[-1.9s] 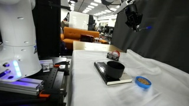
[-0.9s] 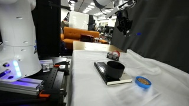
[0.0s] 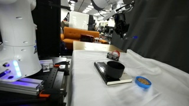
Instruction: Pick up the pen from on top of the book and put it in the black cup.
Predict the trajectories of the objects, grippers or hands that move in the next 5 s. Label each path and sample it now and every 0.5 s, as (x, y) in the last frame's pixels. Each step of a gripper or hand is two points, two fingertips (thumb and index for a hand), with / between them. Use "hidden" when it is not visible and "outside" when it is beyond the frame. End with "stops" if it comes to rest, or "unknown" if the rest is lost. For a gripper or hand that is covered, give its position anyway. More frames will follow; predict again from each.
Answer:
blue-capped marker pen: (130, 38) (124, 45) (123, 47) (117, 44) (111, 40) (106, 38) (104, 41) (102, 43) (100, 45) (99, 45) (99, 45)
gripper: (124, 39)/(123, 39) (119, 45)/(117, 45) (116, 48)/(115, 48) (115, 43)/(113, 43) (105, 37)/(104, 37) (101, 35)/(100, 36) (100, 37)/(98, 38) (96, 40)/(95, 40) (94, 40)/(93, 41) (92, 41)/(91, 41) (92, 41)/(91, 41)

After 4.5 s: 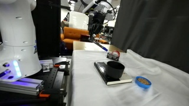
blue-capped marker pen: (99, 45) (99, 46) (98, 50) (99, 55) (101, 57) (102, 59) (102, 60) (105, 60) (111, 62) (114, 68) (114, 68)
white handheld controller: hidden hidden (37, 28) (39, 28) (39, 29) (39, 29) (40, 27) (42, 26) (44, 26) (42, 25) (34, 26)
human hand: outside outside (36, 27)/(41, 31) (37, 28)/(42, 31) (37, 29)/(43, 32) (37, 29)/(43, 33) (38, 27)/(44, 31) (40, 25)/(46, 30) (41, 25)/(48, 29) (39, 25)/(47, 29) (34, 26)/(38, 30)
gripper: (92, 41)/(91, 41) (92, 41)/(91, 41) (92, 46)/(91, 46) (96, 53)/(94, 53) (99, 54)/(98, 54) (97, 56)/(95, 56) (96, 57)/(94, 57) (100, 56)/(99, 56) (106, 58)/(104, 58) (107, 59)/(103, 59) (107, 59)/(103, 59)

